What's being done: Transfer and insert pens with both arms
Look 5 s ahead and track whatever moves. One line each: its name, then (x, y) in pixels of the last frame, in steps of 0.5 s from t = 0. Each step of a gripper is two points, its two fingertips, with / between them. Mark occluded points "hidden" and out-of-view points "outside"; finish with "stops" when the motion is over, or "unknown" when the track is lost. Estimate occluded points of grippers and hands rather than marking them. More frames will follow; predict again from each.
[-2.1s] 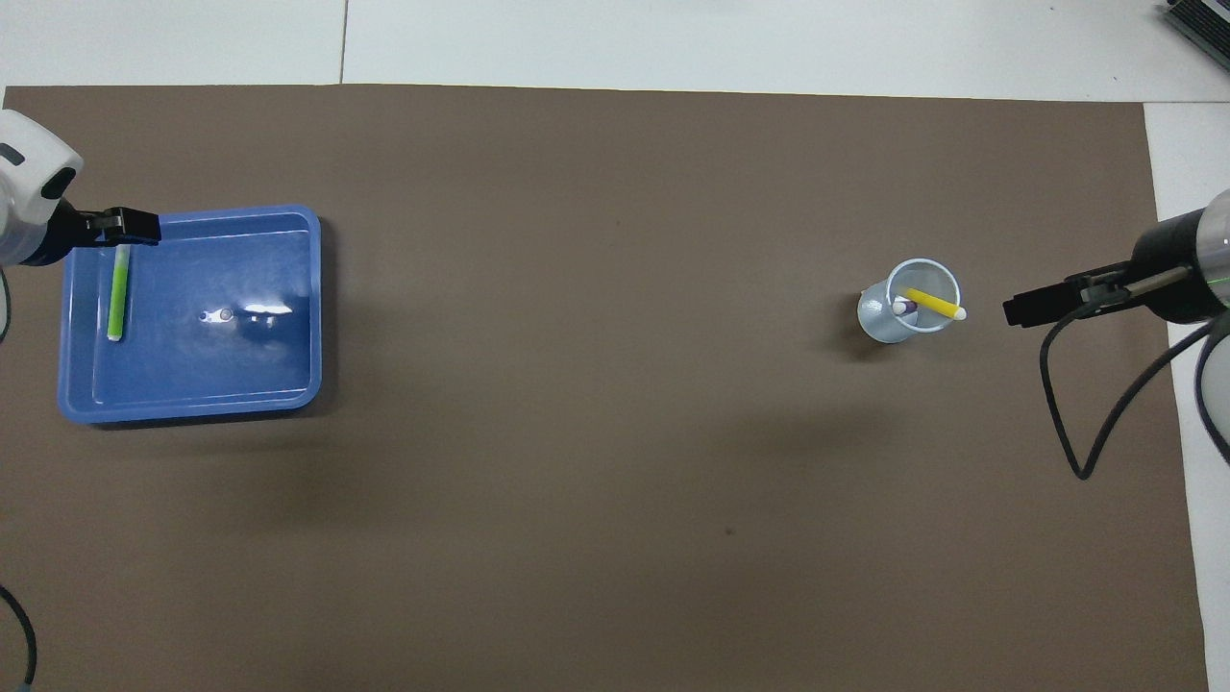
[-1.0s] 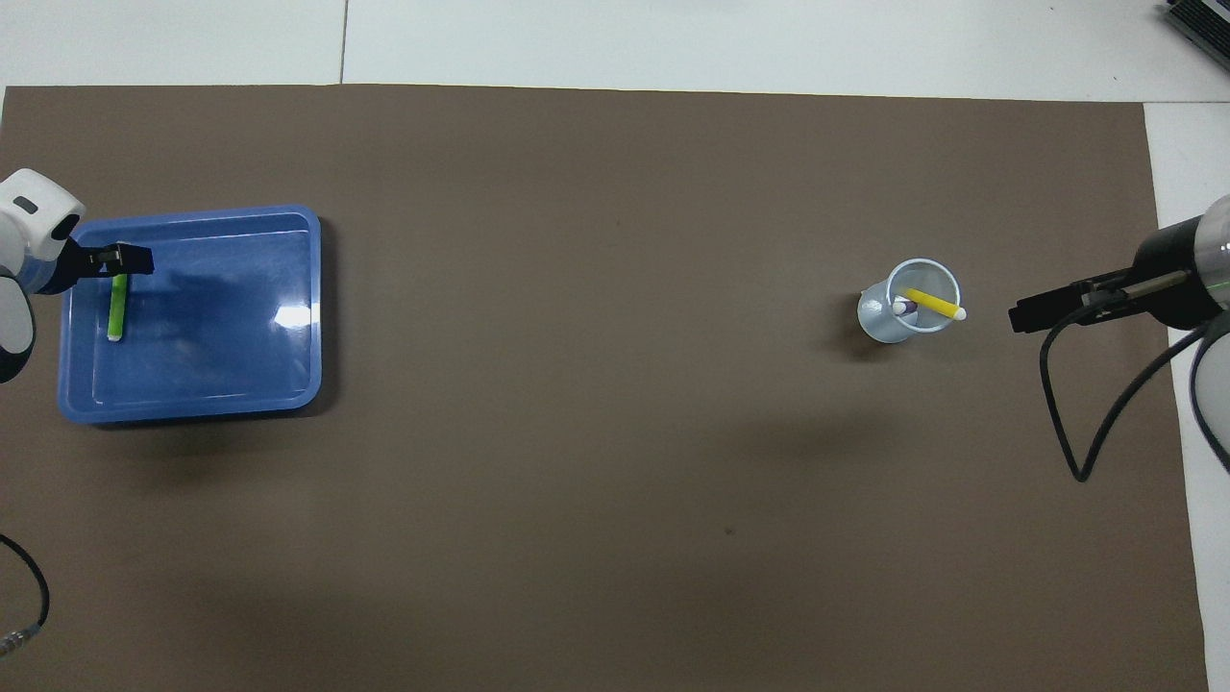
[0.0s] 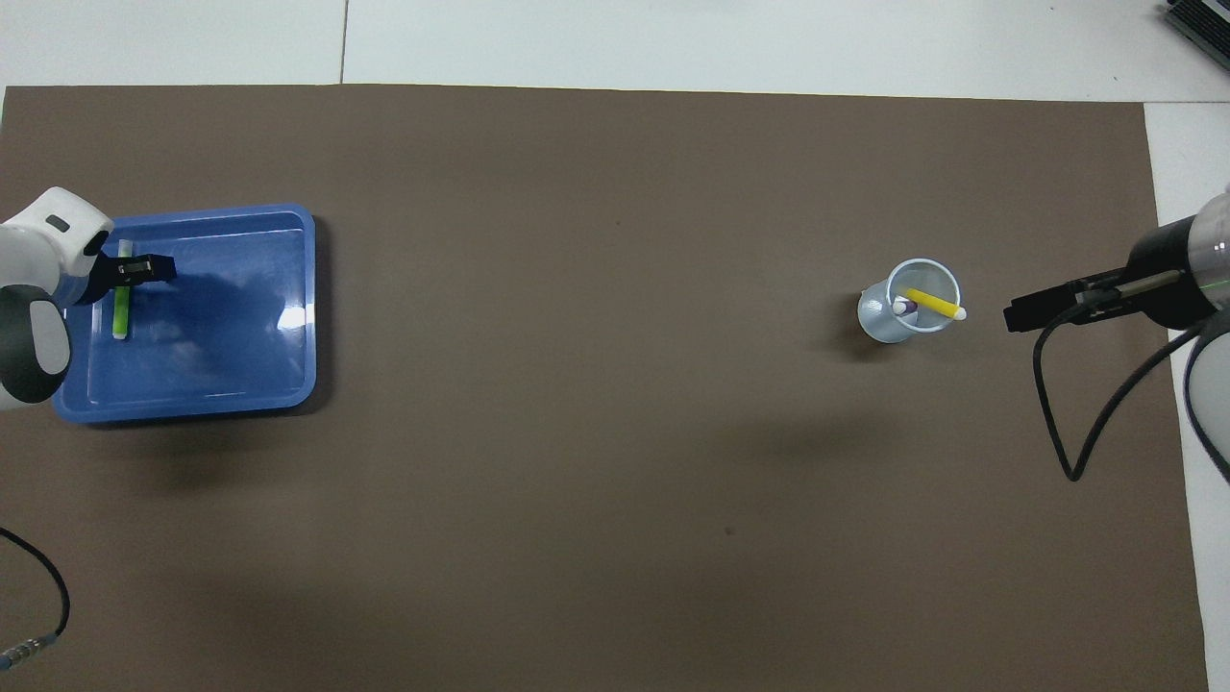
green pen: (123, 290) (138, 288) (159, 284) (167, 273) (187, 253) (272, 240) (320, 229) (350, 216) (458, 220) (602, 232) (651, 251)
robot's left gripper: (160, 270)/(110, 277) (140, 272)/(127, 274) (155, 270)/(143, 274) (162, 247)/(151, 253) (184, 228)/(174, 238) (270, 222)/(263, 234) (309, 217)/(306, 231) (345, 202)/(346, 217) (457, 199)/(460, 214) (575, 222)/(577, 237) (627, 243)/(628, 259)
robot's right gripper: (1104, 301)/(1014, 319) (1102, 301)/(1012, 319) (1102, 303)/(1012, 320) (1098, 303)/(1008, 320) (1090, 308)/(1000, 319) (1037, 300)/(965, 297) (953, 286)/(898, 275) (806, 289)/(753, 277) (743, 281)/(692, 264) (718, 283)/(663, 275) (739, 277)/(681, 278)

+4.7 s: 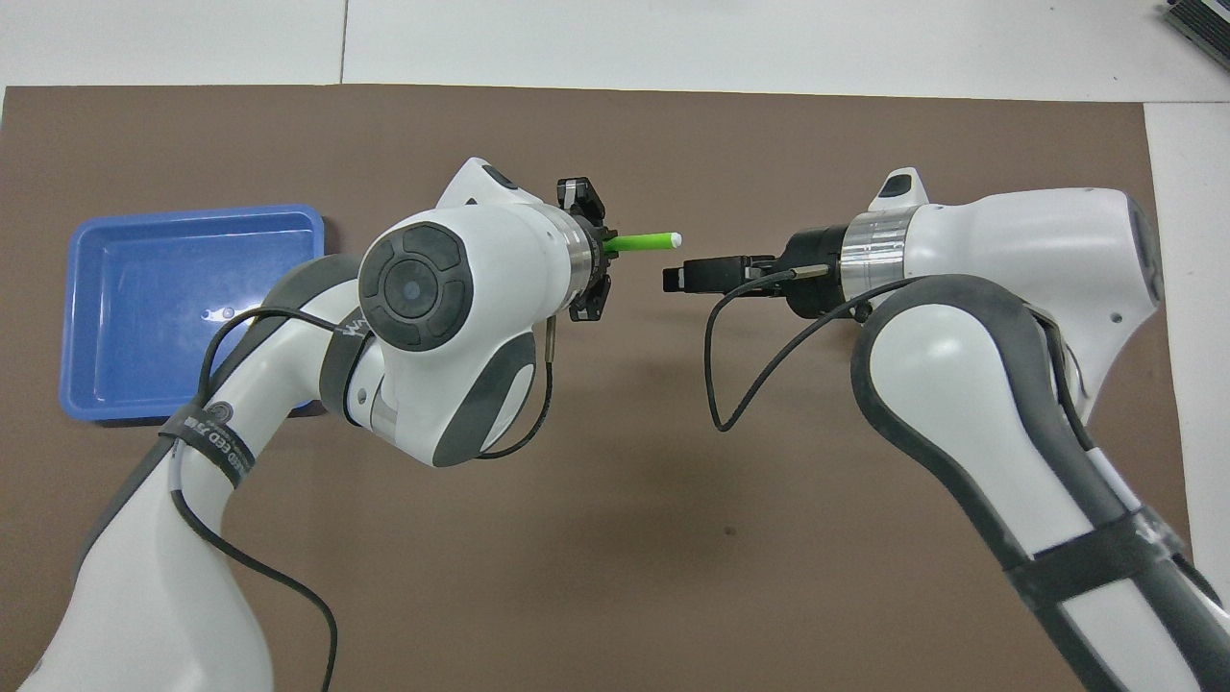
green pen: (638, 242) (658, 256) (674, 267) (679, 266) (680, 265) (680, 265) (684, 261) (753, 259) (875, 281) (951, 292) (957, 292)
robot's left gripper: (605, 231)/(606, 246) (637, 248)/(637, 264) (653, 252)/(653, 268) (661, 252)/(661, 268) (662, 251)/(662, 267) (662, 251)/(662, 268) (651, 218)/(651, 295) (518, 156)/(523, 242) (389, 122)/(389, 209) (321, 134)/(296, 215) (271, 162)/(223, 230)
robot's right gripper: (725, 283)/(668, 280) (739, 275)/(683, 278) (723, 273)/(686, 275) (717, 274)/(690, 275) (710, 275)/(696, 275) (710, 275)/(696, 275) (719, 271)/(705, 271) (794, 265)/(780, 266) (933, 288)/(917, 291) (1011, 298)/(993, 301) (1010, 291)/(993, 296)

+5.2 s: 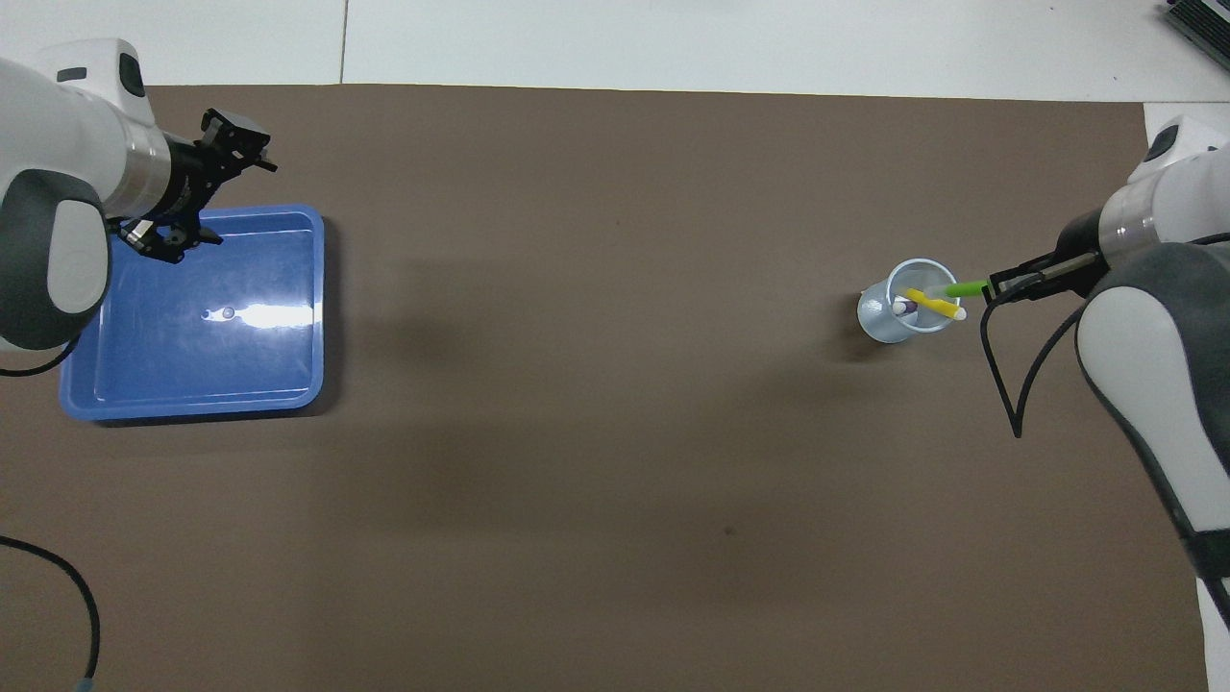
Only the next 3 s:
green pen: (955, 290) (948, 283) (938, 276) (927, 284) (929, 294) stops
robot's left gripper: (239, 169)/(186, 234) (180, 255)/(88, 295) (175, 301)/(70, 332) (184, 310)/(78, 340) (191, 316)/(86, 346) (186, 310)/(76, 331) (170, 313)/(58, 328)
robot's right gripper: (1007, 288)/(989, 293) (990, 274)/(973, 279) (982, 271)/(966, 275) (973, 273)/(955, 277) (990, 271)/(932, 279) (1024, 266)/(945, 276) (1114, 298)/(1022, 309)

